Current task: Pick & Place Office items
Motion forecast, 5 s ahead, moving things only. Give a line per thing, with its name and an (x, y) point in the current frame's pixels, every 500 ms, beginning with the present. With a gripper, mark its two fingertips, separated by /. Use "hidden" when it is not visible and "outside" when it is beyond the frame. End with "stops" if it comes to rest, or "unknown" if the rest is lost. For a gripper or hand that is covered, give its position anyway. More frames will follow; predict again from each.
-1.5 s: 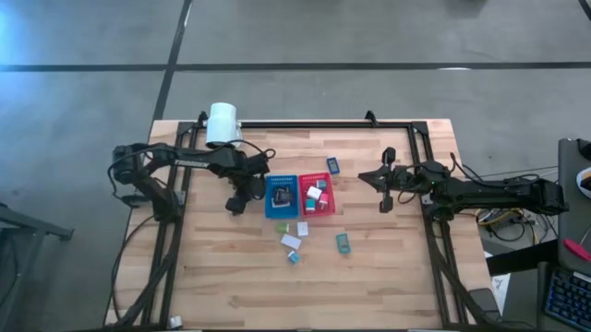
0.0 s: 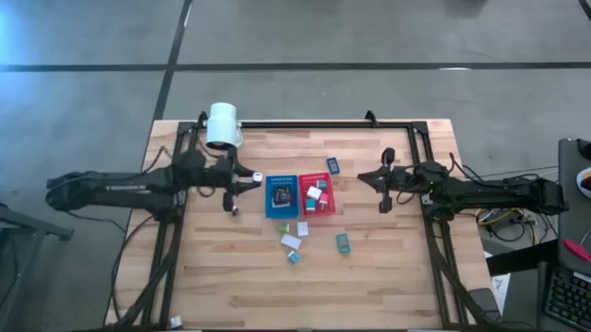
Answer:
white and purple stamp: (258, 177) (282, 187) (307, 197) (323, 203) stops
robot's left gripper: (261, 176)/(260, 184) (307, 184)/(306, 192) (320, 199)/(319, 206) (319, 190)/(317, 209) (297, 188)/(295, 197) (254, 185)/(254, 185) (246, 183)/(246, 183) stops
robot's right gripper: (357, 176)/(357, 176) (357, 176)/(357, 176) (356, 177)/(356, 176) (356, 177)/(356, 176) (356, 177)/(356, 177) (356, 177)/(356, 177) (356, 177)/(356, 177) (356, 177)/(356, 177) (354, 180)/(354, 179) (346, 170)/(346, 169) (338, 170)/(337, 163)

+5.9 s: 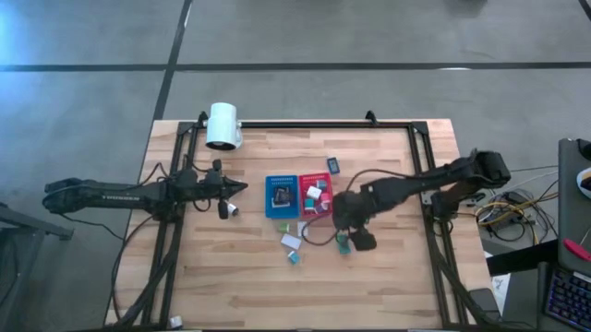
teal ink pad: (343, 243) (343, 243) (343, 243) hidden hidden (348, 207) (353, 202) (360, 192) (329, 188) (292, 192) (284, 195)
robot's right gripper: (347, 239)/(341, 225) (344, 246)/(338, 230) (345, 253)/(339, 233) (345, 256)/(339, 236) (342, 251)/(337, 236) (335, 236)/(329, 220) (366, 204)/(362, 186) (364, 201)/(363, 185) (334, 194)/(334, 177) (289, 202)/(289, 186) (284, 204)/(283, 188)

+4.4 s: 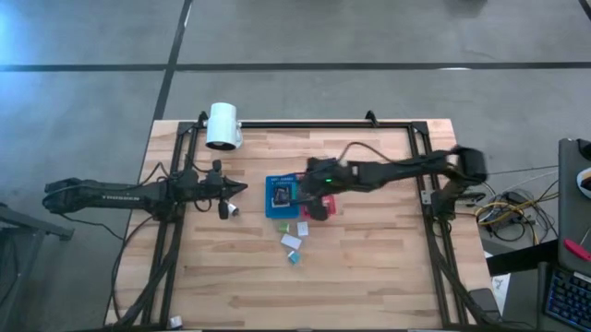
teal ink pad: (294, 192) (284, 194) (288, 200) stops
white and pink round stamp: hidden (237, 185) (237, 185) (237, 185) (237, 185) (237, 185) (237, 185) (240, 184) (245, 182) (249, 180) (254, 180)
robot's left gripper: (247, 186)/(248, 187) (247, 187)/(247, 188) (247, 188)/(247, 188) (247, 188)/(247, 188) (245, 184)/(245, 185) (238, 180)/(242, 190) (234, 179)/(242, 196) (235, 179)/(242, 192) (239, 180)/(242, 186) (251, 178)/(253, 184) (250, 177)/(252, 184)
robot's right gripper: (296, 201)/(296, 185) (284, 204)/(283, 189) (288, 205)/(287, 183) (293, 202)/(291, 186) (337, 180)/(337, 178) (359, 181)/(359, 181) stops

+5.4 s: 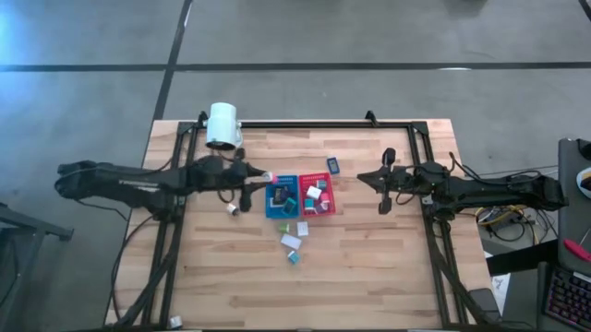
white and pink round stamp: (271, 178) (303, 195) (315, 204) stops
robot's left gripper: (269, 175)/(270, 182) (308, 195)/(307, 202) (316, 203)/(315, 210) (312, 190)/(308, 212) (271, 181)/(269, 198) (246, 189)/(246, 191) (246, 195)/(246, 195) stops
robot's right gripper: (357, 176)/(357, 176) (357, 176)/(357, 176) (356, 178)/(356, 178) (356, 178)/(356, 178) (356, 178)/(356, 178) (356, 177)/(356, 177) (356, 177)/(356, 177) (356, 173)/(356, 173) (350, 163)/(350, 160) (338, 172)/(334, 156) (339, 169)/(333, 152)

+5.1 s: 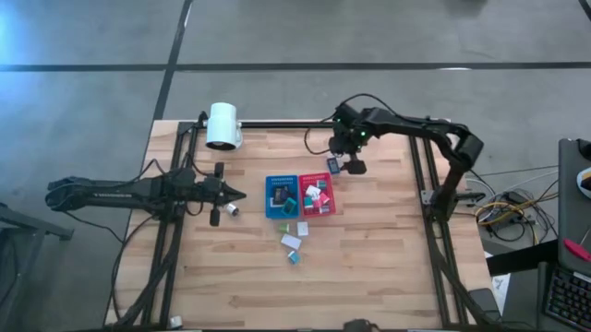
blue ink pad: (332, 165) (332, 165) (332, 165) (332, 162) (331, 159) (335, 155) (356, 158) (371, 163) (375, 165) (348, 175) (318, 184)
robot's right gripper: (339, 171)/(333, 154) (333, 172)/(327, 156) (333, 177)/(327, 162) (330, 171)/(326, 157) (328, 164)/(328, 163) (328, 159)/(327, 157) (353, 159)/(353, 157) (371, 161)/(371, 159) (369, 168)/(370, 166) (352, 174)/(353, 171) (307, 188)/(307, 186)

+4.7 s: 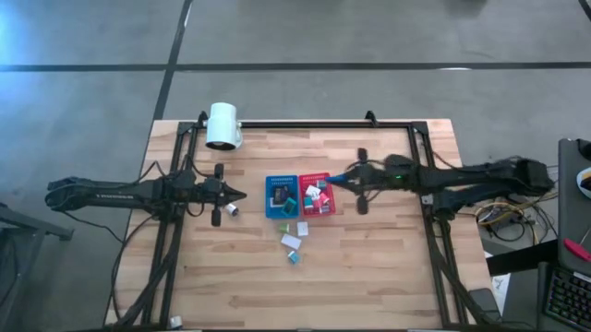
blue ink pad: (337, 179) (305, 187) (280, 193) stops
robot's right gripper: (334, 181)/(334, 179) (294, 194)/(294, 192) (283, 207)/(282, 205) (282, 209)/(281, 207) (281, 208)/(281, 206) (282, 211)/(280, 204) (291, 199)/(289, 191) (358, 180)/(358, 179) (375, 175)/(375, 175) stops

